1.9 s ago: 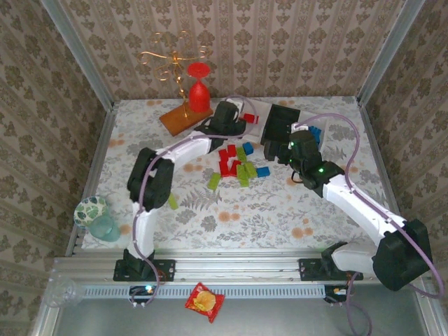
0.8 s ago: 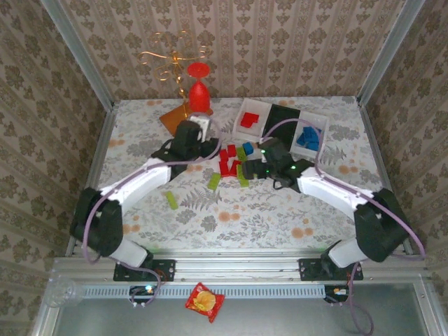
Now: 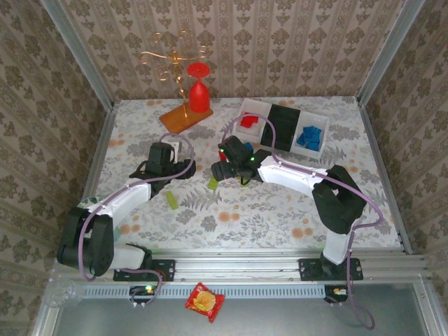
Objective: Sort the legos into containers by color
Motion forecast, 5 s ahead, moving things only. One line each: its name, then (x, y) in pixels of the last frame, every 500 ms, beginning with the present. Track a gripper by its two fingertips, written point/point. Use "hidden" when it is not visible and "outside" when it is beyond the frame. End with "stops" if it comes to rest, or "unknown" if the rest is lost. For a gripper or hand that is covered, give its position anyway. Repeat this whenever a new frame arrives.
long red lego brick: hidden (224, 169) (224, 169) (224, 169) (224, 169) (224, 170) (227, 150) (245, 124) (254, 127) stops
robot's left gripper: (175, 163)/(192, 164) (166, 164)/(186, 164) (160, 166)/(180, 165) (160, 167)/(180, 166) (162, 166)/(181, 164) (162, 165)/(181, 164) (163, 165)/(182, 164) (175, 162)/(194, 163) (179, 162)/(198, 164) (184, 165)/(203, 167) (186, 166)/(205, 168)
robot's right gripper: (218, 170)/(238, 163) (214, 165)/(232, 158) (217, 164)/(230, 159) (220, 165)/(231, 161) (220, 167)/(230, 163) (219, 168)/(226, 166) (223, 141)/(229, 140) (244, 111)/(251, 111) (248, 112)/(258, 113) (241, 134)/(259, 131) (239, 162)/(255, 157)

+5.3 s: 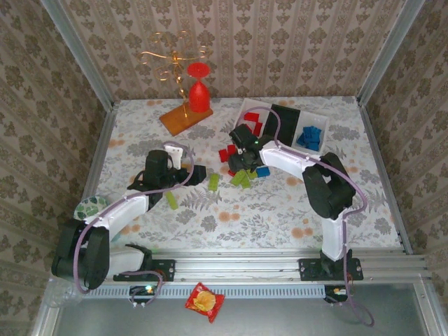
green lego brick: (214, 182) (214, 182) (214, 182) hidden hidden hidden hidden (277, 125) stops
robot's left gripper: (186, 166)/(205, 168) (177, 166)/(196, 166) (164, 169)/(184, 167) (159, 174)/(180, 171) (167, 170)/(187, 168) (190, 165)/(209, 167) (191, 166)/(211, 169) (171, 173)/(192, 172) (146, 159)/(166, 152) (136, 146)/(156, 136) (139, 145)/(158, 136)
robot's right gripper: (235, 166)/(250, 161) (223, 180)/(240, 172) (208, 183)/(224, 180) (209, 184)/(217, 182) (229, 164)/(236, 163) (277, 122)/(284, 123) (268, 129)/(284, 131) (220, 185)/(238, 179) (192, 201)/(208, 192) (173, 214)/(188, 203) (166, 206)/(178, 198)

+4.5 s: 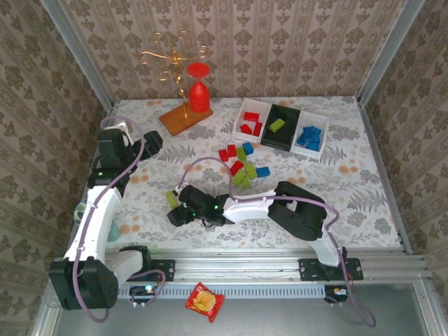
green lego brick: (171, 200) hidden hidden hidden hidden (279, 135) (281, 136) hidden (281, 136) stops
robot's left gripper: (136, 146)/(156, 136) (139, 145)/(158, 136) (144, 148)/(163, 140) (152, 155)/(171, 148) (172, 159)/(191, 155) (192, 161)/(210, 162) (195, 162)/(214, 164) (195, 162)/(215, 166) (180, 169)/(200, 170) stops
robot's right gripper: (173, 214)/(188, 203) (166, 206)/(178, 198) (173, 197)/(178, 194) (213, 176)/(219, 175) (258, 122)/(263, 123) (279, 119)/(286, 121) (276, 118)/(293, 122) (249, 130)/(271, 128) (235, 167)/(256, 162) (231, 189)/(248, 184) (226, 181)/(243, 177)

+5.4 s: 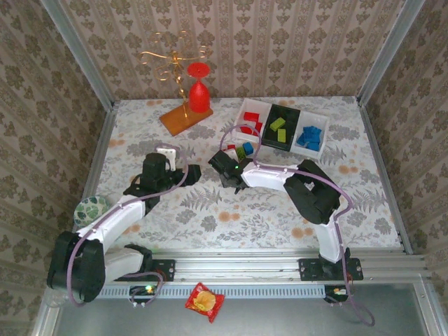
robot's left gripper: (177, 168)/(198, 168) (178, 168)/(198, 168) (178, 168)/(198, 168) (178, 168)/(198, 168) (188, 169)/(208, 171) (197, 168)/(217, 172) stops
robot's right gripper: (229, 177)/(241, 173) (235, 177)/(245, 175) (236, 173)/(246, 172) (239, 173)/(247, 172) (275, 138)/(283, 139) (274, 122)/(285, 125) (257, 169)/(275, 168) (263, 174)/(279, 172) (263, 174)/(278, 173) (263, 169)/(279, 168) (265, 174)/(280, 173)

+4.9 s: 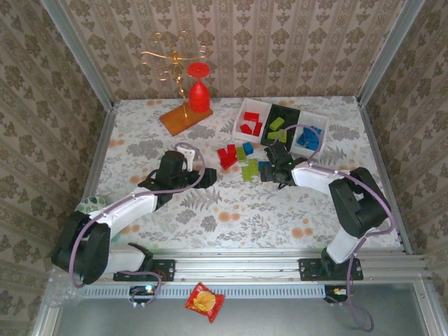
green lego brick: (253, 167) (251, 162) stops
blue lego brick: (264, 166) hidden hidden hidden (307, 134) (306, 132) (306, 128) stops
robot's right gripper: (266, 174)/(282, 173) (260, 162)/(276, 161) (264, 160)/(272, 159) (288, 139)/(295, 140) (306, 124)/(315, 128) (275, 136)/(290, 139) (239, 152)/(251, 150) (245, 145)/(256, 143) stops

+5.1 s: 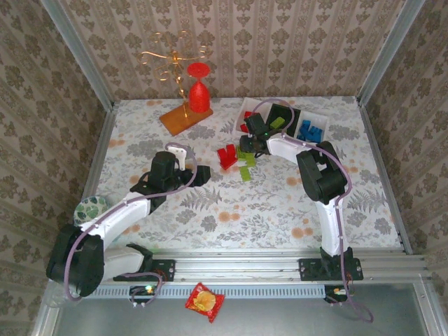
robot's left gripper: (188, 167)/(208, 169) (189, 168)/(208, 170) (197, 166)/(216, 169) (218, 162)/(235, 168) (191, 159)/(209, 160) (186, 163)/(205, 163) (188, 165)/(206, 165) (189, 165)/(207, 166) (191, 167)/(209, 168) (192, 167)/(210, 168) (201, 164)/(219, 167)
robot's right gripper: (245, 145)/(253, 145) (253, 145)/(259, 145) (308, 129)/(314, 132) (313, 119)/(324, 124) (253, 151)/(271, 149) (246, 170)/(262, 166) (251, 166)/(262, 164) (257, 165)/(266, 164) (259, 165)/(267, 165) (267, 153)/(274, 153) (282, 118)/(292, 121)

